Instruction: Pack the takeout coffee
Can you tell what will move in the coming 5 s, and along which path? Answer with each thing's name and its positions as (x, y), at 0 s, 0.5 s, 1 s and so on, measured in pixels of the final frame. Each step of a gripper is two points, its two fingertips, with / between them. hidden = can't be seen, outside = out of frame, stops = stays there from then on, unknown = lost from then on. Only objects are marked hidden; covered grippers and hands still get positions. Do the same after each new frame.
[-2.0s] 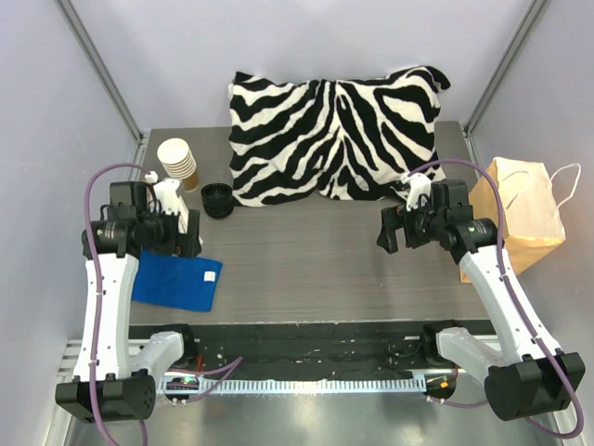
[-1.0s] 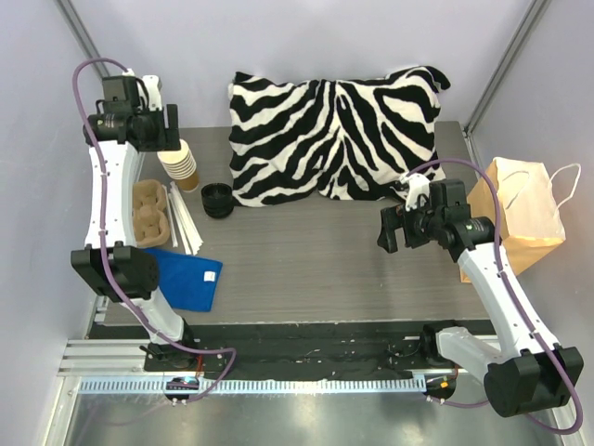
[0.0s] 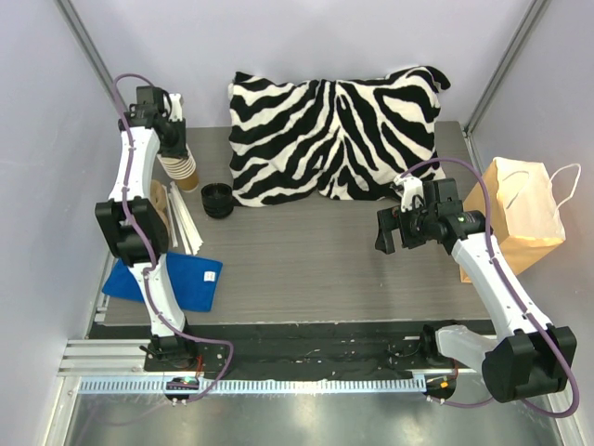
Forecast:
brown paper cup: (177, 159) (174, 166) (169, 157) (163, 143) hidden hidden hidden hidden (317, 260) stops
robot's left gripper: (182, 157)/(187, 156) (183, 154)/(183, 154) (179, 145)/(179, 145) (171, 130)/(171, 130) (222, 135)/(222, 135) (307, 255)/(307, 255) (322, 269)/(322, 269) (324, 270)/(324, 270) (324, 251)/(330, 275) (223, 166)/(245, 185) (218, 182)/(227, 190)

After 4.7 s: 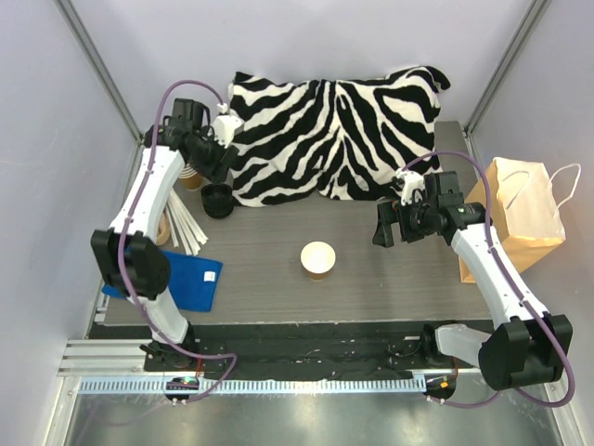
black plastic lid: (217, 195) (217, 195) (217, 195) (217, 195) (216, 193) (212, 189) (219, 182) (250, 196) (283, 230) (296, 252) (302, 259)
robot's left gripper: (213, 168)/(227, 179) (220, 185)/(229, 192) (223, 192)/(231, 197) (228, 195)/(228, 195) (228, 193)/(228, 193) (223, 194)/(223, 194) (219, 184)/(220, 184) (268, 201)/(269, 201) (290, 245)/(290, 245) (296, 260)/(296, 260) (302, 265)/(302, 265)
robot's right gripper: (375, 240)/(402, 232) (375, 241)/(401, 233) (374, 241)/(401, 233) (374, 241)/(401, 233) (374, 241)/(401, 233) (374, 241)/(401, 233) (374, 240)/(400, 232) (372, 233)/(395, 218) (371, 237)/(388, 195) (338, 250)/(342, 204) (311, 273)/(306, 232)

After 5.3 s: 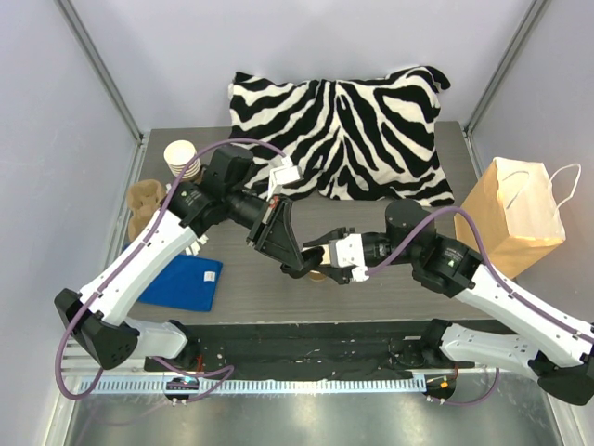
black plastic lid: (303, 261) (299, 249) (305, 238) (310, 230) (310, 230) (311, 232) (310, 242) (308, 253) (313, 254) (317, 254) (319, 256)
robot's left gripper: (303, 266)/(302, 266) (294, 225)/(293, 230) (271, 197)/(282, 214) (299, 213)/(303, 223) (304, 214)/(306, 220) (307, 218)/(307, 219) (308, 228)/(308, 229) (304, 243)/(304, 243) (310, 240)/(310, 240) (312, 244)/(312, 244) (314, 245)/(314, 246)
robot's right gripper: (305, 265)/(303, 245) (303, 255)/(304, 245) (313, 234)/(317, 231) (307, 239)/(310, 237) (306, 239)/(309, 237) (306, 239)/(309, 238) (322, 230)/(341, 222) (349, 242)/(364, 244) (341, 253)/(348, 256) (338, 255)/(345, 259) (337, 253)/(342, 257)

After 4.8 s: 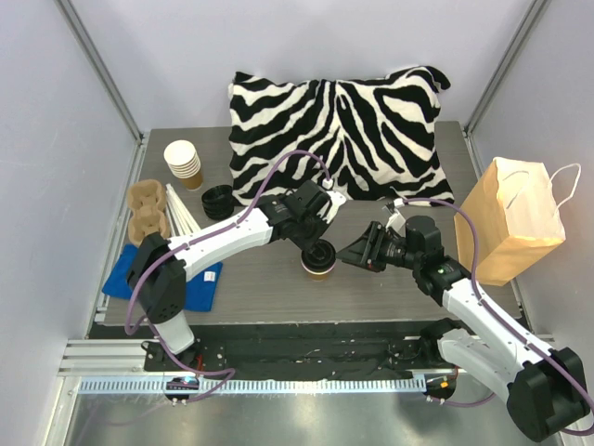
robot's right gripper: (337, 254)/(344, 258) (336, 253)/(342, 257) (336, 253)/(342, 257) (335, 252)/(341, 256) (335, 252)/(341, 256) (335, 254)/(339, 257) (329, 260)/(333, 262) (324, 259)/(325, 260) stops

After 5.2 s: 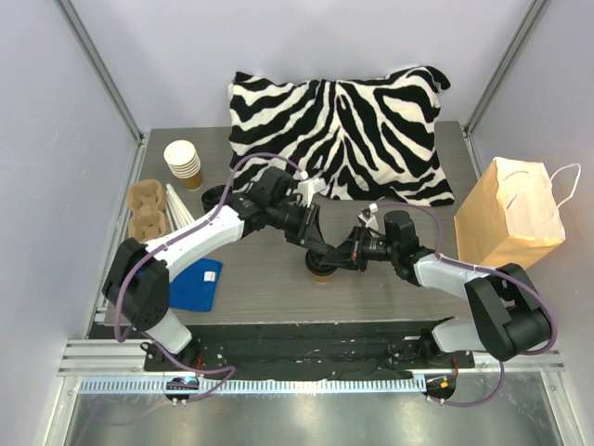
robot's right gripper: (325, 262)/(325, 262) (324, 260)/(324, 260) (325, 259)/(325, 260) (333, 261)/(333, 261) (331, 262)/(331, 262) (332, 264)/(332, 264) (323, 259)/(325, 260) (343, 258)/(350, 259) (342, 261)/(348, 262) (340, 262)/(343, 262) (338, 260)/(339, 260)

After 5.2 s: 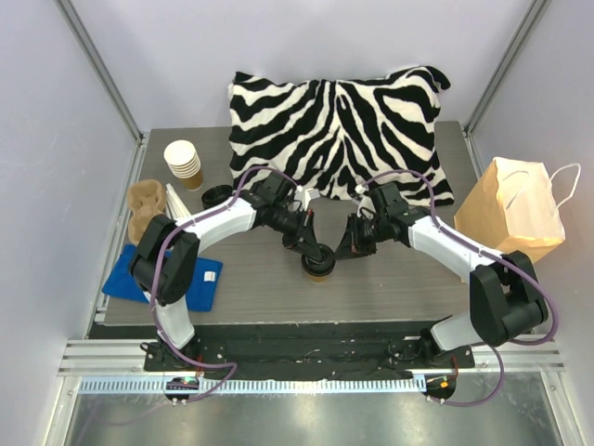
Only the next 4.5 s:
brown paper cup: (317, 265) (317, 265) (317, 263) (315, 259) (313, 252) (312, 247) stops
black plastic lid: (317, 259) (317, 259) (317, 257) (316, 254) (313, 245) (312, 240) stops
robot's left gripper: (320, 258)/(320, 258) (319, 256)/(319, 256) (318, 249)/(321, 249) (300, 255)/(304, 254) (289, 237)/(292, 236) (290, 234)/(294, 234) (295, 238)/(301, 240) (297, 238)/(304, 240) stops
robot's right gripper: (336, 259)/(337, 260) (334, 257)/(335, 257) (330, 254)/(344, 255) (320, 269)/(335, 271) (314, 255)/(329, 258) (318, 241)/(326, 242) (318, 244)/(327, 245) (318, 241)/(326, 242) stops

